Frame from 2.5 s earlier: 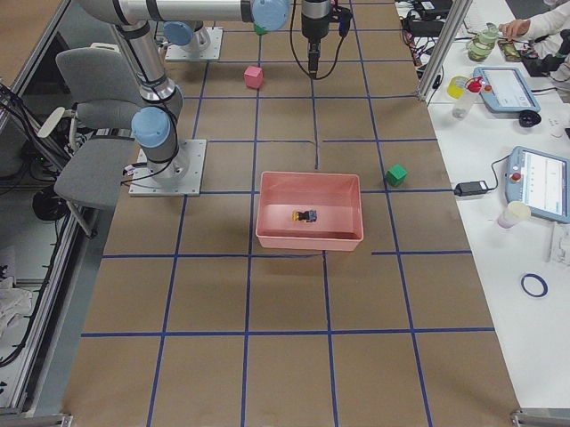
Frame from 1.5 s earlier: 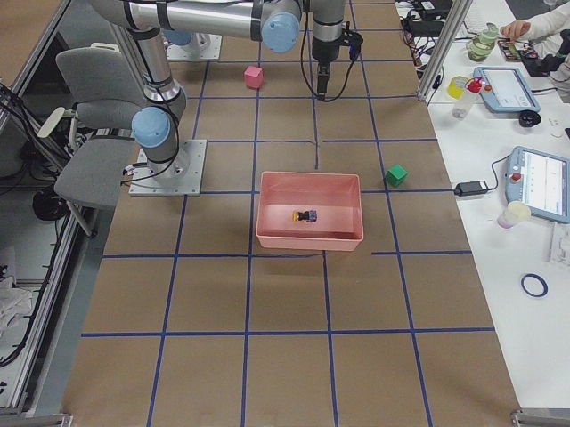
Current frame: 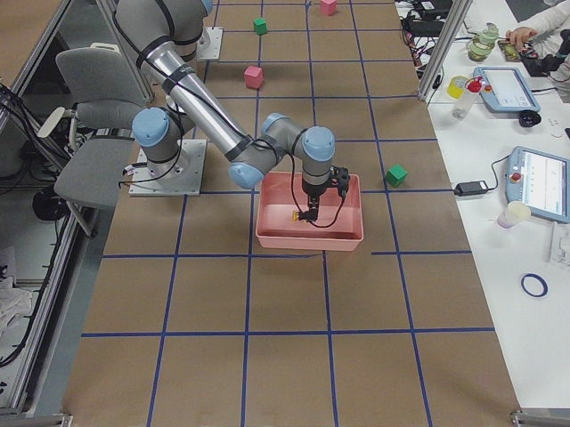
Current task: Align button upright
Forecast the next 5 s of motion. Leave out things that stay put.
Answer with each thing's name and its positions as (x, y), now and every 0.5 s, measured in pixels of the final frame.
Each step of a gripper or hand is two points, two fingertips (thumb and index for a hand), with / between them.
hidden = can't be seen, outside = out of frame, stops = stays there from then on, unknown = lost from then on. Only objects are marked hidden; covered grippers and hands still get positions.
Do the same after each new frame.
yellow-capped black push button: (305, 216) (305, 216) (305, 216) (305, 216) (305, 215) (305, 215) (311, 197) (320, 175) (323, 149) (315, 112) (306, 76)
hand on the right: (512, 39)/(508, 36) (509, 36)/(505, 33) (507, 34)/(502, 30) (504, 31)/(499, 28) (504, 32)/(499, 29) (505, 34)/(500, 30) (505, 34)/(500, 31) (505, 34)/(500, 31) (506, 34)/(500, 31) stops
robot's right gripper: (313, 196)/(312, 219) (313, 198)/(312, 221) (314, 202)/(314, 224) (310, 203)/(310, 226) (307, 204)/(307, 227) (305, 210)/(305, 225) (307, 214)/(307, 224) (318, 194)/(318, 204) (329, 139)/(332, 148) (317, 80)/(322, 88) (309, 69)/(312, 76)

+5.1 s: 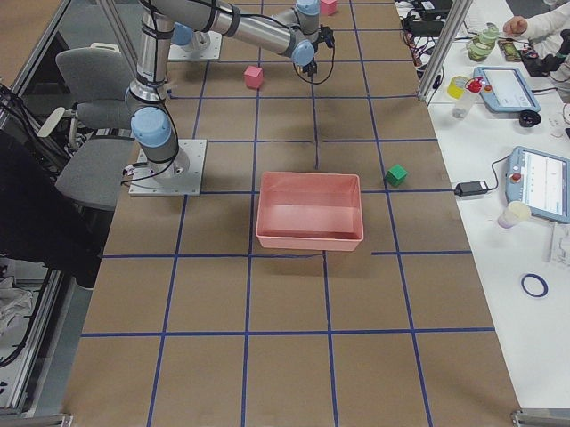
yellow-capped black push button: (305, 69) (301, 81) stops
hand on the right: (509, 32)/(505, 31) (509, 32)/(505, 31) (510, 32)/(505, 32) (511, 33)/(506, 32) (524, 32)/(519, 31) (532, 33)/(527, 31) stops
robot's left gripper: outside outside outside outside outside outside (302, 10)/(305, 21) (297, 38)/(300, 49) (294, 55)/(297, 66) (293, 71)/(295, 81) (292, 77)/(295, 86)
robot's right gripper: (308, 70)/(310, 77) (303, 80)/(305, 86) (301, 78)/(304, 87) (310, 61)/(313, 77) (312, 68)/(316, 86) (307, 51)/(311, 69) (309, 38)/(313, 55) (308, 44)/(312, 60) (307, 49)/(310, 65) stops

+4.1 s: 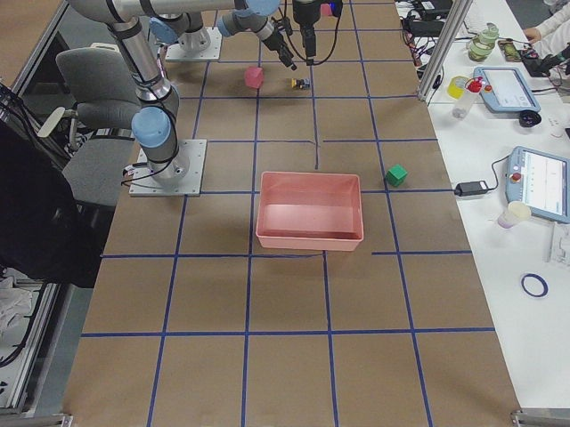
yellow-capped black push button: (300, 84) (300, 84) (300, 84) (300, 84) (302, 82) (306, 79) (311, 76) (305, 78) (305, 82) (310, 86) (313, 89)
hand on the left: outside outside (70, 247)/(69, 259) (79, 247)/(78, 257) (88, 248)/(87, 258) (94, 253)/(91, 264) (99, 258)/(96, 269) (77, 261)/(73, 271) (68, 262)/(64, 272) (70, 261)/(66, 270) (75, 261)/(69, 272)
robot's left gripper: (293, 60)/(297, 71) (292, 73)/(295, 82) (293, 77)/(296, 87) (296, 81)/(299, 90) (297, 83)/(299, 89) (307, 77)/(308, 82) (307, 75)/(311, 80) (298, 77)/(305, 80) (301, 83)/(310, 86) (307, 86)/(316, 88) (305, 83)/(321, 87)

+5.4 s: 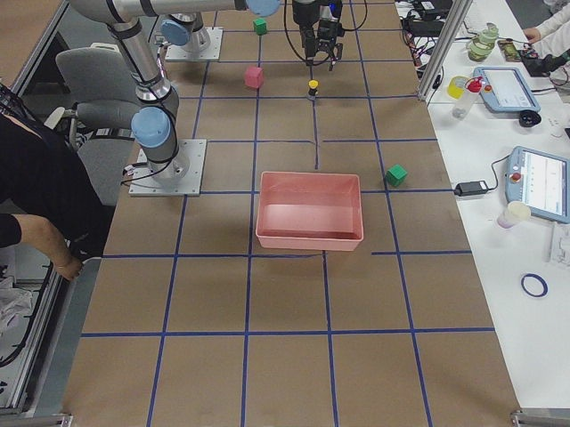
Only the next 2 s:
hand on the left: (81, 264)/(74, 277) (93, 264)/(88, 276) outside outside outside
robot's left gripper: (311, 69)/(330, 73) (309, 33)/(323, 38) outside/(306, 8) outside outside

